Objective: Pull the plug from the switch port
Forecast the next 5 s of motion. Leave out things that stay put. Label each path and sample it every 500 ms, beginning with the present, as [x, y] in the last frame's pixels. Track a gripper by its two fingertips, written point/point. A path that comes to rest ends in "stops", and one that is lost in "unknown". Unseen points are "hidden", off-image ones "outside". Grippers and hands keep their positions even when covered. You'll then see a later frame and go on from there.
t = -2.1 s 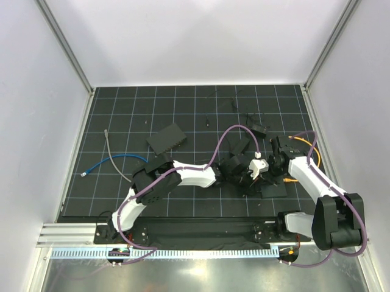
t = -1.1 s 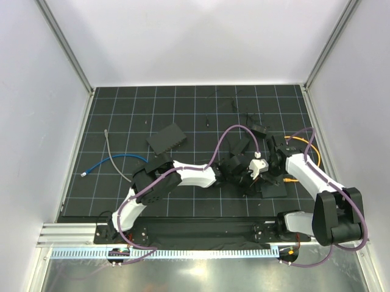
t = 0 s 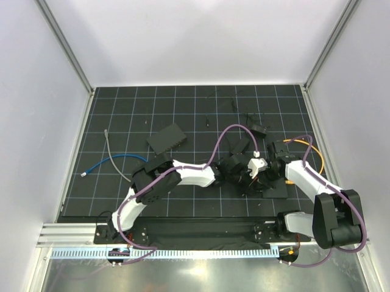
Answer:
black network switch: [274, 179] [276, 181] [276, 181] [276, 181] [276, 181] [276, 181] [276, 181] [273, 180] [266, 176] [263, 173] [263, 173]
orange ethernet cable: [303, 161] [303, 161] [303, 161] [303, 161] [303, 161] [303, 161] [302, 161] [301, 160] [296, 158] [292, 154] [292, 154]
thin black power cord: [239, 163] [238, 162] [226, 159] [207, 169] stops
robot's left gripper: [254, 191]/[254, 191] [252, 189]/[252, 189] [242, 169]/[242, 169] [233, 141]/[233, 141] [221, 141]/[232, 145] [237, 152]/[246, 156] [248, 177]/[257, 180] [252, 177]/[261, 179] [252, 175]/[260, 177] [246, 174]/[254, 176] [250, 173]/[258, 176]
robot's right gripper: [256, 188]/[257, 188] [259, 190]/[260, 190] [264, 159]/[265, 159] [272, 162]/[274, 163] [272, 160]/[280, 164] [278, 162]/[290, 172] [278, 165]/[289, 176] [274, 165]/[284, 177] [265, 161]/[273, 171] [275, 158]/[286, 168] [278, 169]/[284, 178]

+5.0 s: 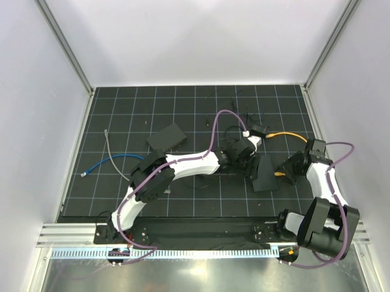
orange ethernet cable: [292, 154] [292, 154] [292, 154] [292, 154] [292, 154] [292, 152] [290, 149] [289, 148] stops
robot's left gripper: [249, 173]/[257, 176] [254, 171]/[261, 175] [258, 171]/[264, 176] [260, 172]/[265, 176] [260, 174]/[265, 178] [260, 174]/[265, 178] [262, 173]/[267, 178] stops
robot's right gripper: [277, 170]/[283, 178] [276, 173]/[280, 181] [275, 173]/[279, 180] [275, 173]/[278, 179] [275, 171]/[278, 178] [275, 173]/[276, 177] [273, 164]/[275, 170] [274, 164]/[276, 171] [272, 167]/[273, 172] [272, 167]/[273, 172] [271, 168]/[272, 168]

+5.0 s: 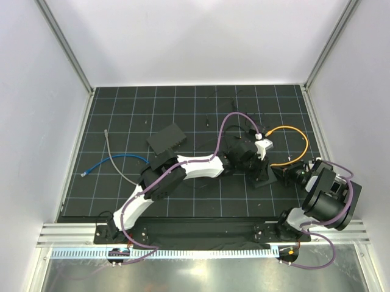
orange ethernet cable: [289, 146] [289, 145] [289, 144] [289, 144] [289, 144] [289, 144] [289, 143] [289, 142] [288, 141] [288, 137] [288, 126]
robot's right gripper: [271, 168]/[272, 168] [272, 167]/[272, 168] [275, 164]/[275, 165] [281, 164]/[281, 165] [277, 164]/[278, 170] [274, 163]/[275, 168] [273, 163]/[274, 167] [272, 163]/[273, 165] [273, 162]/[273, 163] [281, 156]/[281, 158] [293, 149]/[294, 151]

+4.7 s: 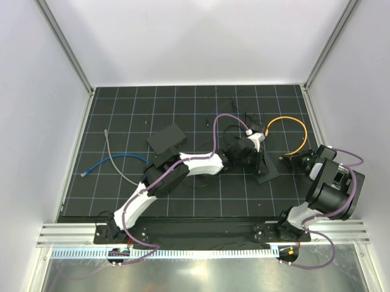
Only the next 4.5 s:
black network switch: [261, 165] [258, 170] [257, 172] [257, 172] [257, 172] [257, 172] [261, 171] [261, 172] [260, 175] [261, 179]
orange ethernet cable: [288, 137] [287, 120] [285, 115] [282, 116] stops
robot's left gripper: [265, 171]/[268, 172] [256, 180]/[260, 183] [247, 178]/[252, 181] [246, 177]/[251, 180] [239, 173]/[244, 175] [243, 170]/[244, 170] [246, 169]/[248, 169] [263, 164]/[265, 164] [265, 167]/[269, 169] [256, 158]/[267, 163]
robot's right gripper: [283, 157]/[283, 158] [296, 139]/[297, 140] [282, 127]/[283, 129] [283, 130]/[287, 138] [276, 132]/[284, 141] [263, 157]/[271, 163] [262, 163]/[269, 169] [268, 175]/[276, 182] [264, 182]/[270, 191] [268, 169]/[281, 185]

